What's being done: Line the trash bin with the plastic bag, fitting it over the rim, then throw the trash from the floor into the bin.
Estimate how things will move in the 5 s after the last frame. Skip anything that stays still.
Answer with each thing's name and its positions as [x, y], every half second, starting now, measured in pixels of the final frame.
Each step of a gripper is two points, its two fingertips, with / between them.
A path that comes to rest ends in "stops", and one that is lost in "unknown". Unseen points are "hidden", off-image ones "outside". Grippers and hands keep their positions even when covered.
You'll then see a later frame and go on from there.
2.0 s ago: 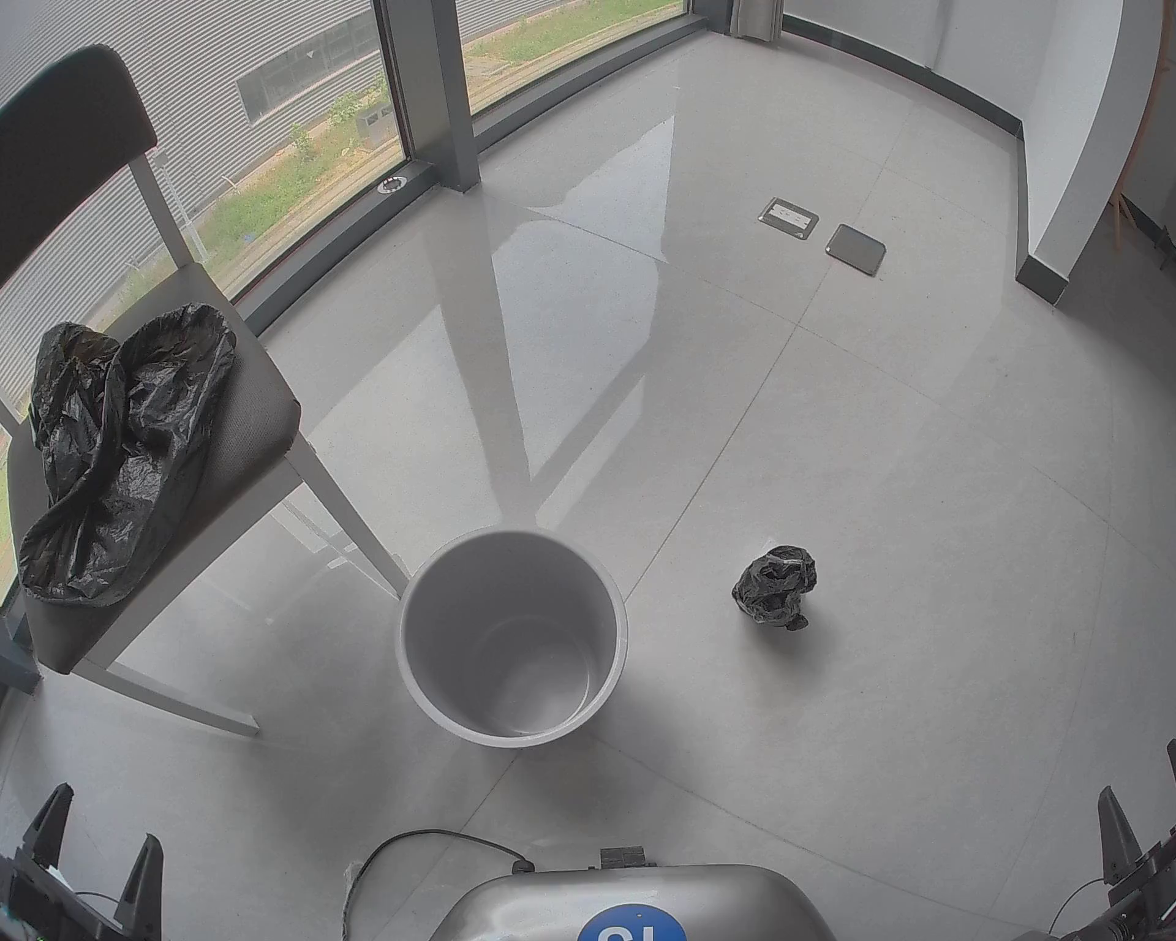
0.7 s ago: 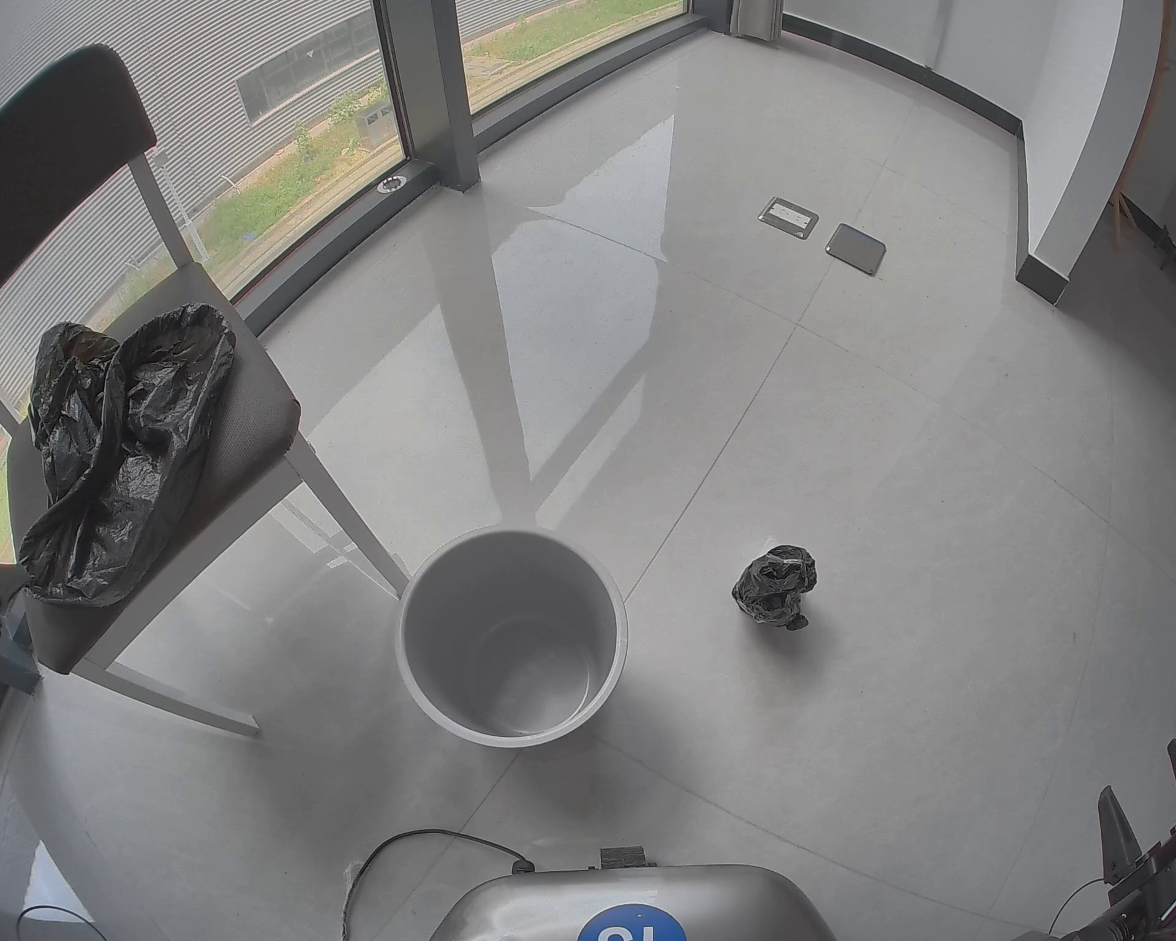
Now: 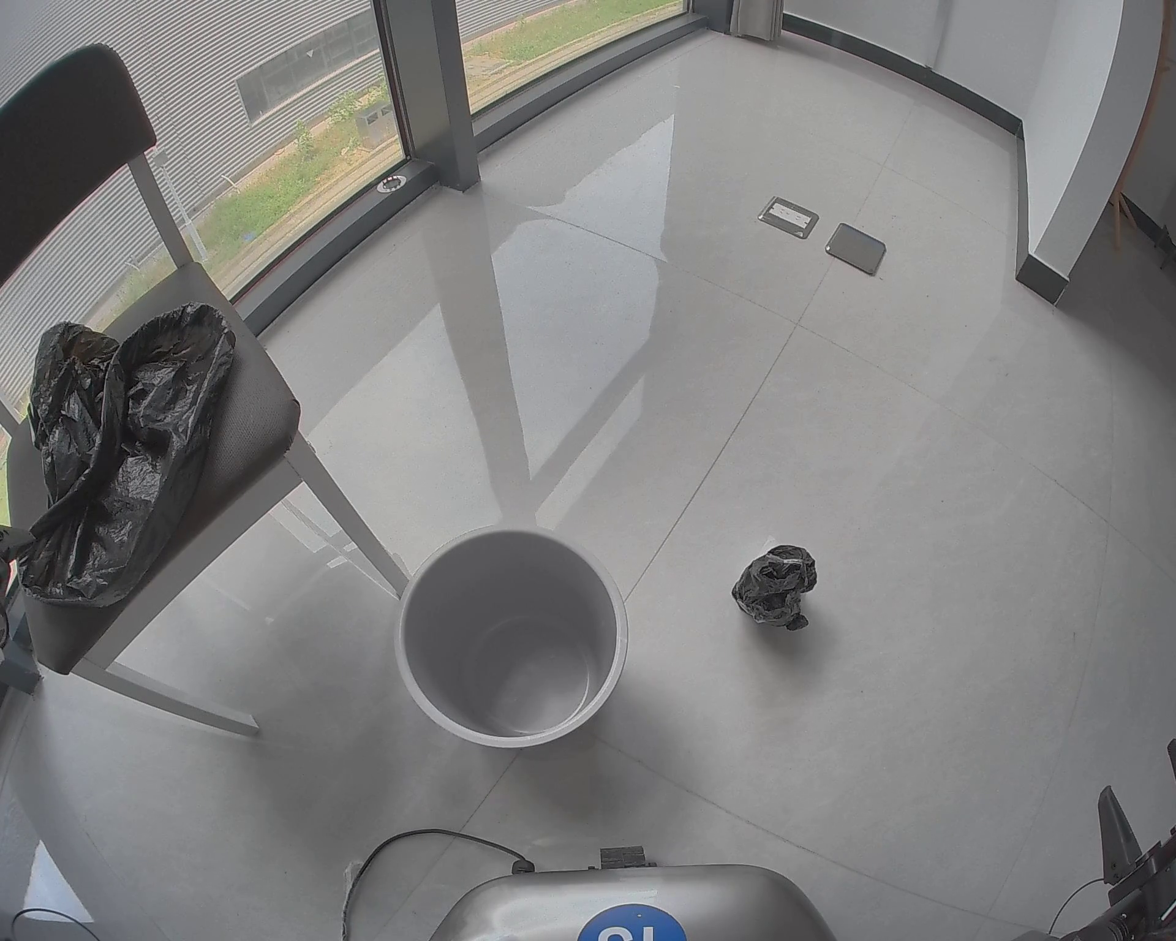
black plastic bin liner: [123, 447] [123, 447] [125, 447] [130, 442] [136, 437] [158, 487] [181, 605] [168, 640] [184, 534] [265, 460] [403, 372]
robot's left gripper: [5, 632]/[32, 544] [31, 599]/[49, 512] [47, 607]/[61, 520] [56, 567]/[57, 560] [59, 572]/[60, 568] [24, 538]/[24, 532] outside outside outside [104, 274]/[106, 274] [348, 106]/[354, 102]
robot's right gripper: [1110, 787]/[1172, 745] [1110, 787]/[1172, 745] [1110, 787]/[1172, 745] [1110, 787]/[1172, 745] [1110, 787]/[1172, 745] [1110, 787]/[1172, 745] [1135, 763]/outside [1141, 746]/outside [1133, 664]/outside [1044, 632]/[1103, 569] [906, 612]/[986, 546]

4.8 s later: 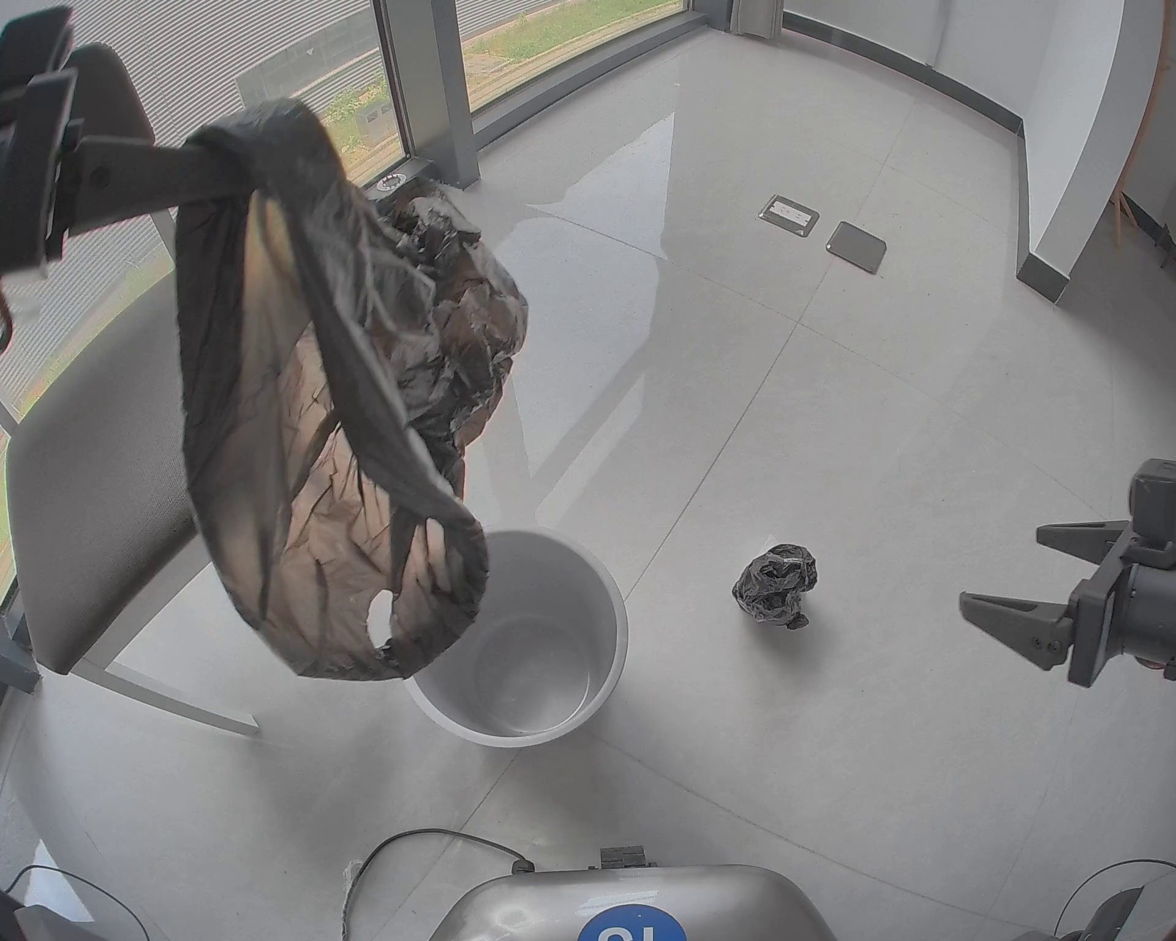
black plastic bin liner: [342, 386] [495, 351] [552, 352] [570, 348] [563, 327] [564, 324] [569, 323] [568, 344] [524, 499] [470, 627] [465, 669]
robot's left gripper: [252, 169]/[256, 166] [459, 75]/[467, 71] [560, 126]/[570, 123] [582, 115]/[592, 112] [564, 46]/[574, 42] [561, 39]/[572, 34] [562, 40]/[573, 35] [561, 49]/[572, 44] [423, 226]/[432, 223] [248, 540]/[254, 543] [314, 597]/[321, 600]
robot's right gripper: [966, 596]/[1039, 536] [813, 562]/[902, 505] [656, 620]/[755, 541] [627, 627]/[726, 552] [564, 532]/[669, 475] [534, 559]/[641, 500] [556, 581]/[648, 528] [603, 559]/[608, 557] [657, 679]/[661, 676] [614, 773]/[618, 768] [600, 733]/[603, 729]

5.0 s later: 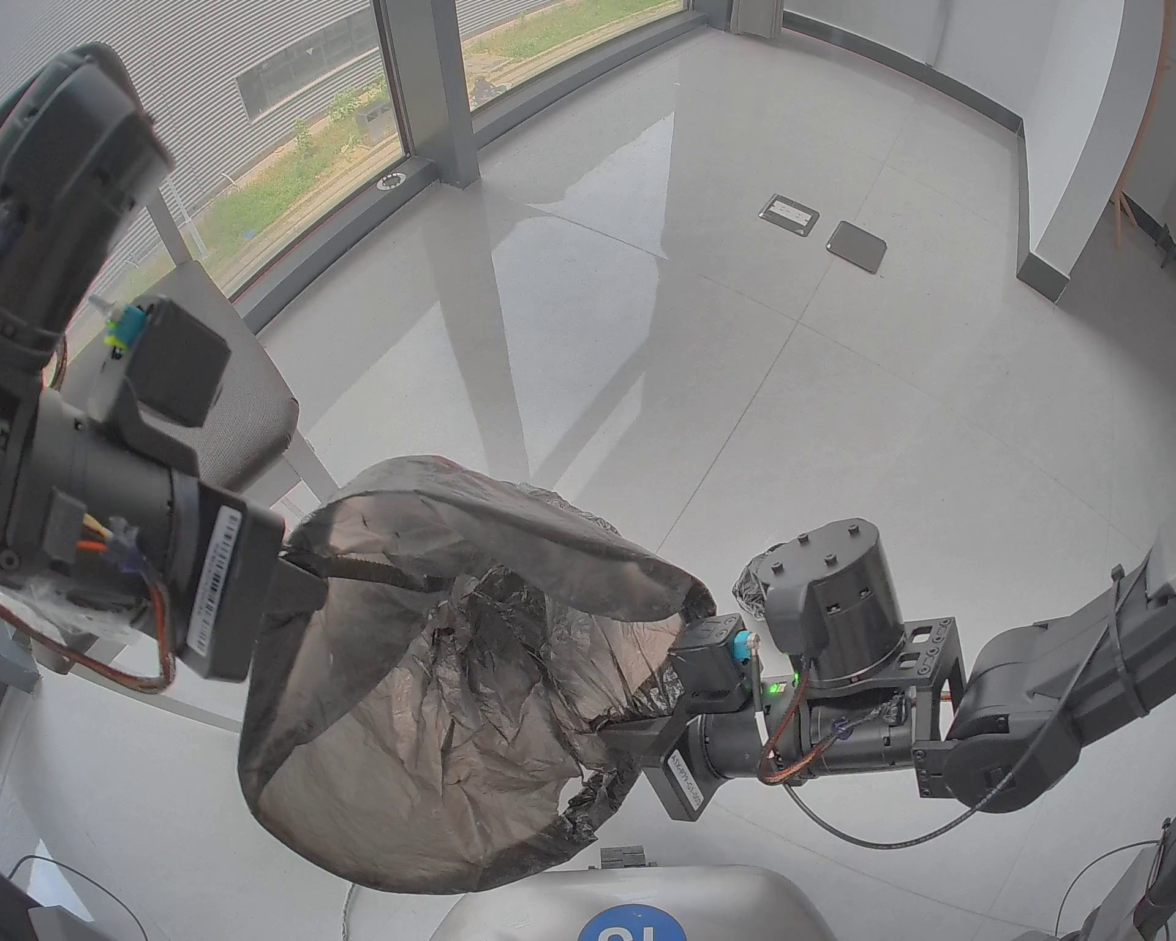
black plastic bin liner: [465, 669] [518, 665] [535, 652] [529, 649] [523, 646] [516, 642] [507, 635] [498, 628] [508, 634] stops
robot's left gripper: [314, 597]/[321, 600] [423, 607]/[431, 609] [429, 581]/[435, 582] [399, 604]/[405, 605] [399, 596]/[405, 597] [387, 581]/[393, 582] [397, 563]/[402, 564] [377, 535]/[382, 535] [345, 530]/[387, 532] [346, 507]/[447, 511] [418, 482]/[535, 495]
robot's right gripper: [600, 733]/[603, 729] [611, 703]/[614, 700] [611, 682]/[614, 680] [586, 678]/[589, 676] [624, 672]/[627, 670] [637, 641]/[640, 639] [610, 639]/[680, 598] [609, 629]/[680, 583] [610, 613]/[683, 564] [618, 605]/[691, 555] [626, 581]/[693, 521]

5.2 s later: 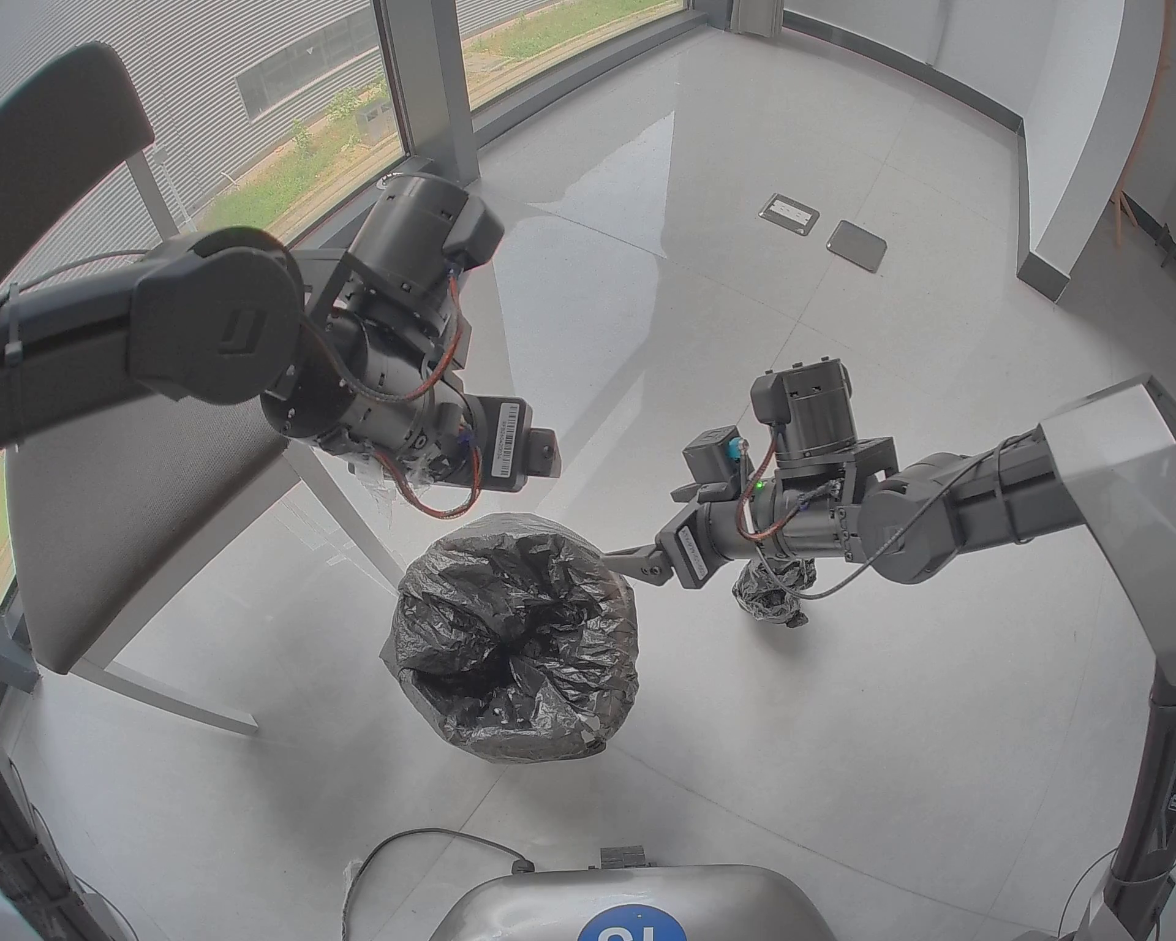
robot's left gripper: [429, 459]/[553, 472] [428, 417]/[559, 420] [442, 387]/[576, 382] [461, 375]/[598, 368] [473, 376]/[610, 366] [474, 383]/[612, 375] [471, 383]/[609, 375] [471, 386]/[609, 377] [478, 399]/[616, 394] [437, 461]/[565, 485] [388, 457]/[511, 492]
robot's right gripper: [605, 557]/[672, 499] [552, 554]/[617, 496] [542, 563]/[604, 504] [541, 577]/[595, 522] [573, 556]/[575, 554] [581, 518]/[584, 516] [607, 494]/[610, 492] [574, 528]/[635, 473] [680, 565]/[740, 513] [830, 578]/[883, 528] [814, 578]/[865, 530]

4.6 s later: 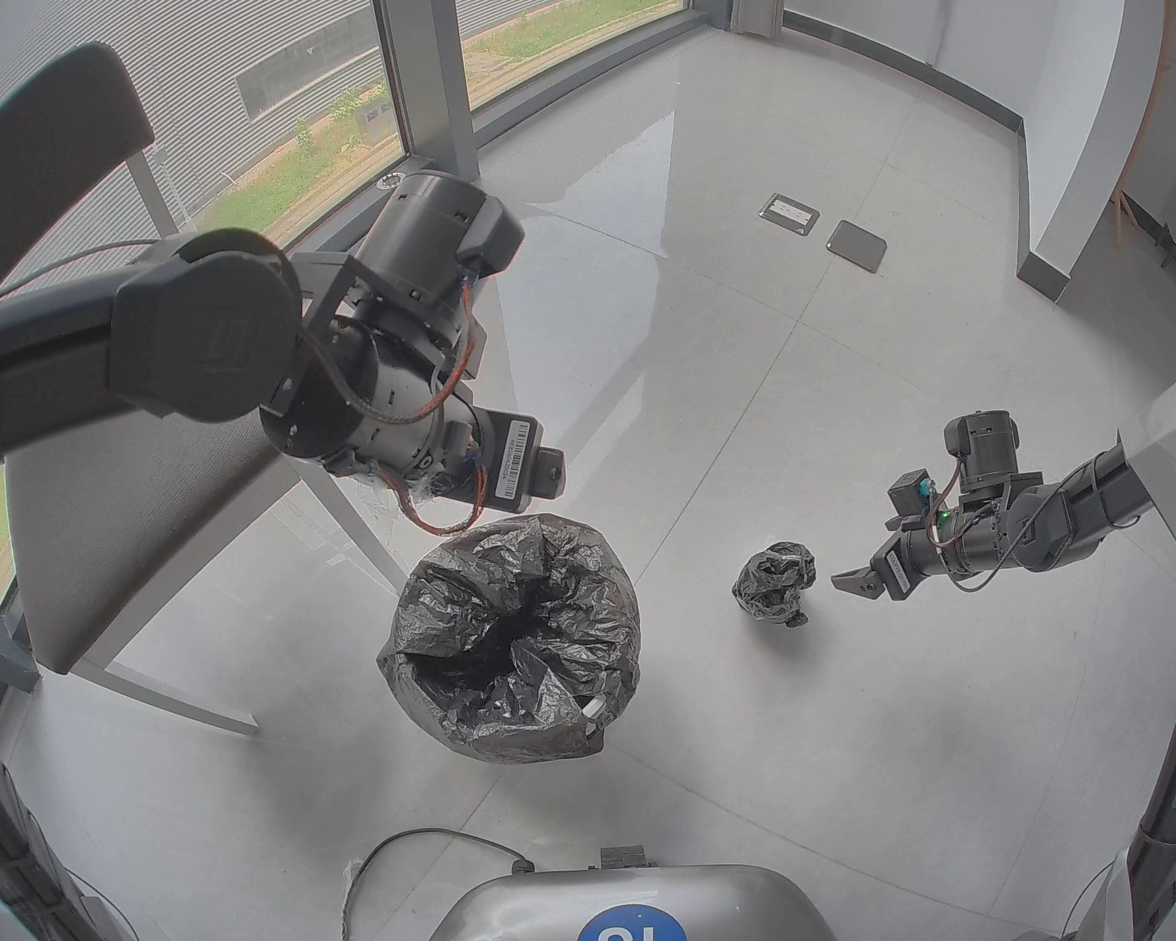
crumpled black and white trash: [775, 586] [775, 586] [775, 586] [775, 588] [774, 590] [776, 558] [675, 535] [567, 574] [539, 602] [536, 612] [533, 623]
robot's left gripper: [429, 461]/[557, 487] [383, 448]/[504, 482] [358, 446]/[476, 484] [349, 418]/[467, 450] [345, 424]/[462, 455] [342, 457]/[458, 489] [322, 512]/[431, 548] [296, 525]/[402, 562] [300, 500]/[406, 535] [303, 482]/[410, 514] [304, 483]/[412, 516]
robot's right gripper: [835, 578]/[887, 528] [806, 581]/[856, 533] [764, 593]/[813, 545] [750, 600]/[797, 556] [773, 588]/[775, 586] [796, 547]/[798, 545] [707, 492]/[710, 488] [586, 555]/[588, 549] [543, 597]/[546, 592] [547, 600]/[549, 596] [544, 624]/[546, 620]

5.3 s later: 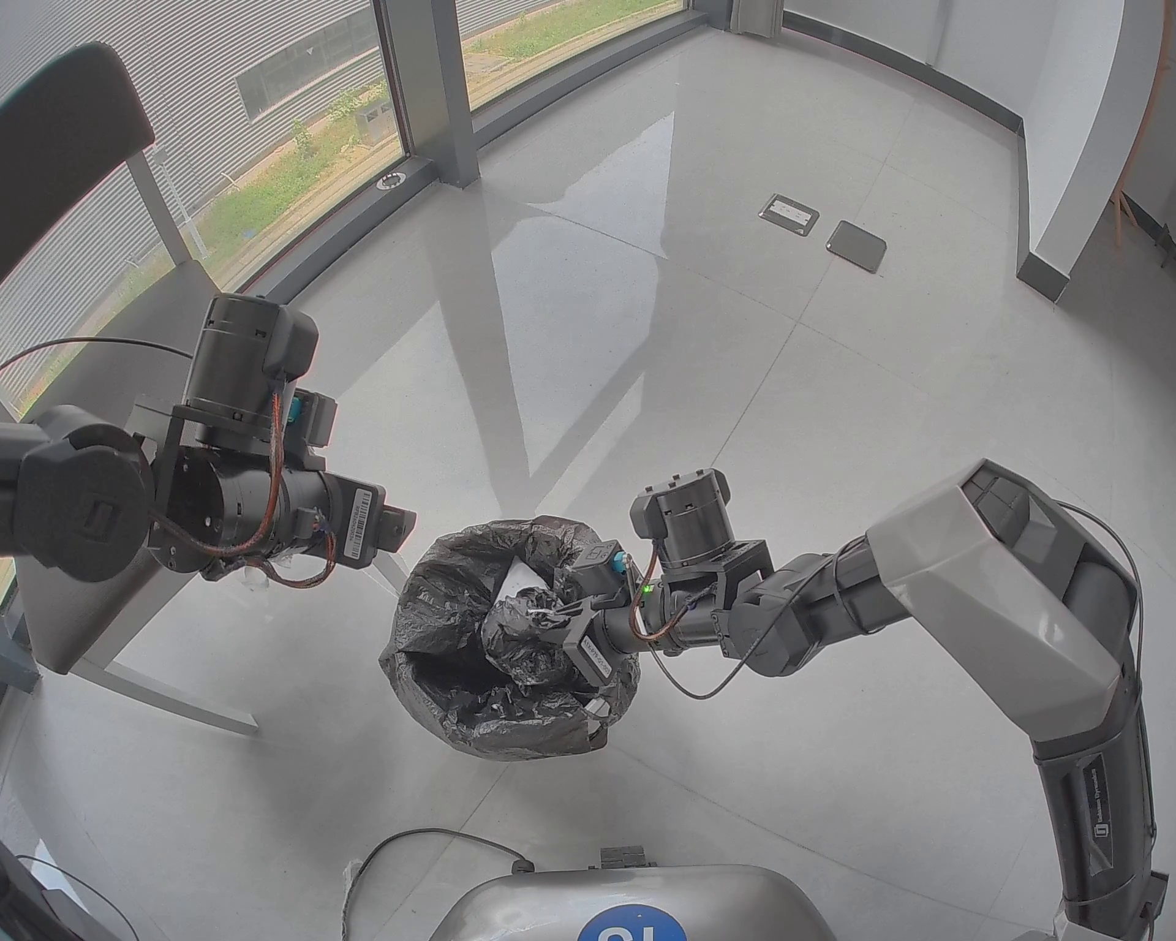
crumpled black and white trash: [531, 625] [524, 636] [505, 650] stops
robot's left gripper: [300, 487]/[408, 521] [301, 493]/[409, 527] [306, 500]/[415, 536] [252, 501]/[365, 541] [100, 515]/[206, 570] outside outside/[64, 792] [81, 806]/[165, 876] [64, 802]/[153, 855] [87, 796]/[175, 856] [95, 797]/[184, 861]
robot's right gripper: [537, 630]/[541, 623] [514, 645]/[567, 576] [627, 570]/[698, 512] [919, 489]/[990, 451] [1127, 595]/outside [1103, 805]/[1162, 746] [1095, 815]/[1155, 757] [1104, 799]/[1165, 752] stops

